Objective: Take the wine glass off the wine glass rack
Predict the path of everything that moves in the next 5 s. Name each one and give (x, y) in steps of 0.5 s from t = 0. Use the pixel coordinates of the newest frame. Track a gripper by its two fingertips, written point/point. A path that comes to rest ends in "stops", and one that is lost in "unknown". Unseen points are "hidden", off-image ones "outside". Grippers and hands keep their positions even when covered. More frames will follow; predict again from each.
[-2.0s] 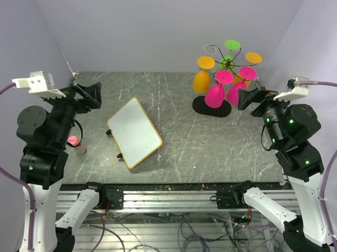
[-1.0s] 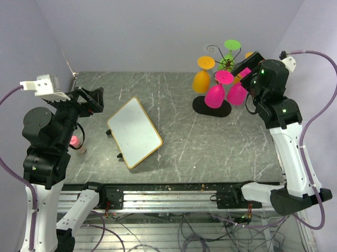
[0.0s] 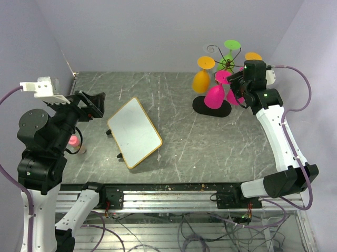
pink wine glass: (217, 91) (224, 94) (224, 94) (217, 89) (221, 87) (228, 96) (216, 111) (204, 114) (200, 109) (199, 107) (194, 119)
robot's left gripper: (81, 94)/(102, 92) (79, 94)/(101, 92) (79, 93)/(101, 92) (79, 93)/(101, 92) (80, 94)/(101, 92) (85, 94)/(106, 92) (137, 88)/(145, 90) (170, 111)/(177, 124) (180, 111)/(186, 126) (186, 107)/(189, 111) (180, 114)/(180, 114)
robot's right gripper: (229, 78)/(232, 86) (231, 76)/(231, 77) (228, 76)/(228, 76) (224, 72)/(224, 72) (227, 69)/(227, 70) (240, 75)/(240, 76) (233, 97)/(233, 97) (226, 97)/(225, 98) (223, 92)/(222, 92) (223, 90)/(222, 91) (245, 90)/(235, 109)

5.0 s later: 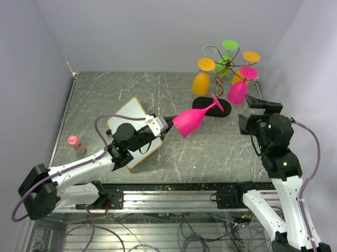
pink wine glass: (194, 119) (180, 102) (171, 107) (170, 111) (170, 116) (170, 123) (171, 135) (174, 159) (176, 163) stops
robot's left gripper: (179, 117)/(179, 117) (168, 109)/(168, 109) (162, 109)/(162, 109) (158, 116)/(158, 116) (160, 120)/(160, 120) (157, 120)/(163, 121) (139, 104)/(150, 105) (125, 97)/(139, 97) (121, 95)/(135, 94) (120, 94)/(135, 94) (124, 94)/(139, 94)
robot's right gripper: (247, 95)/(241, 113) (254, 98)/(270, 111) (250, 92)/(271, 101) (208, 100)/(225, 97) (167, 116)/(183, 111) (177, 116)/(177, 116) (183, 132)/(184, 132) (180, 152)/(180, 152) (173, 150)/(186, 140) (225, 82)/(243, 87) (264, 64)/(278, 75)

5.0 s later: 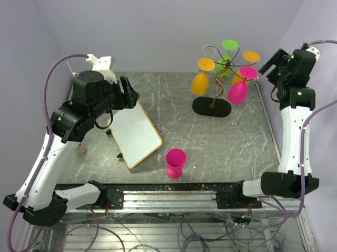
pink wine glass: (241, 87) (241, 87) (242, 88) (251, 86) (253, 86) (249, 89) (243, 85) (254, 79) (273, 91) (227, 51) (186, 54)
robot's left gripper: (123, 94)/(138, 94) (130, 95)/(144, 96) (133, 95)/(146, 96) (134, 95)/(147, 96) (134, 95)/(147, 96) (134, 95)/(147, 96) (135, 95)/(147, 96) (135, 95)/(147, 96) (141, 95)/(153, 96) (173, 81)/(176, 83) (159, 75)/(157, 71)
robot's right gripper: (264, 66)/(279, 77) (253, 68)/(261, 74) (251, 72)/(254, 75) (254, 70)/(254, 71) (254, 70)/(254, 71) (255, 72)/(256, 73) (252, 68)/(252, 69) (260, 62)/(260, 62) (279, 73)/(279, 73) (274, 32)/(274, 32) (210, 34)/(209, 35)

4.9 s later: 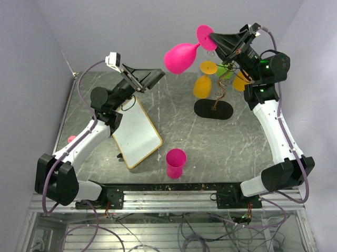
pink wine glass: (187, 53) (180, 59) (177, 60) (174, 67) (156, 71) (158, 92) (155, 105) stops
robot's left gripper: (163, 72)/(160, 70) (154, 69)/(149, 67) (158, 66)/(157, 66) (159, 68)/(159, 68) (148, 68)/(148, 68) (167, 86)/(167, 86) (162, 101)/(162, 101) (159, 102)/(164, 104) (158, 82)/(167, 85) (155, 79)/(165, 82) (153, 78)/(164, 82)
robot's right gripper: (210, 34)/(209, 35) (204, 42)/(203, 43) (203, 43)/(202, 43) (225, 39)/(222, 49) (213, 47)/(228, 45) (209, 64)/(224, 50) (205, 80)/(215, 62) (201, 81)/(207, 63) (202, 76)/(207, 61) (202, 73)/(205, 66) (202, 73)/(205, 66)

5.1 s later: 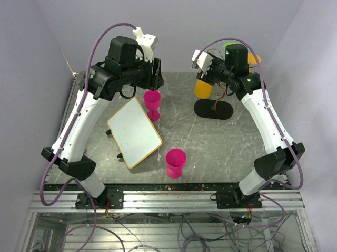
robot's right gripper: (202, 75)/(207, 64) (204, 73)/(205, 69) (205, 68)/(205, 68) (205, 67)/(205, 66) (203, 71)/(203, 70) (203, 78)/(207, 66) (205, 74)/(206, 69) (206, 68)/(206, 68) (206, 67)/(206, 66) (204, 64)/(205, 63) (206, 61)/(206, 60)

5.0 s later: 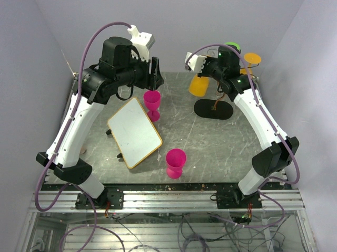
orange wine glass: (201, 78) (207, 79) (200, 79) (185, 72) (168, 60) (141, 63) (104, 85) (101, 100) (100, 106) stops
robot's left gripper: (151, 76)/(163, 81) (150, 76)/(163, 81) (157, 80)/(169, 84) (149, 81)/(157, 81) (160, 73)/(160, 73) (126, 65)/(126, 65) (96, 84)/(96, 84) (92, 100)/(92, 100) (90, 106)/(96, 105) (80, 92)/(94, 89) (109, 83)/(123, 82)
robot's right gripper: (206, 61)/(206, 60) (211, 61)/(211, 60) (214, 66)/(214, 65) (211, 62)/(212, 62) (200, 63)/(201, 62) (215, 51)/(233, 53) (211, 47)/(232, 42) (203, 54)/(221, 45) (203, 51)/(216, 44) (235, 40)/(242, 43) (256, 41)/(266, 48)

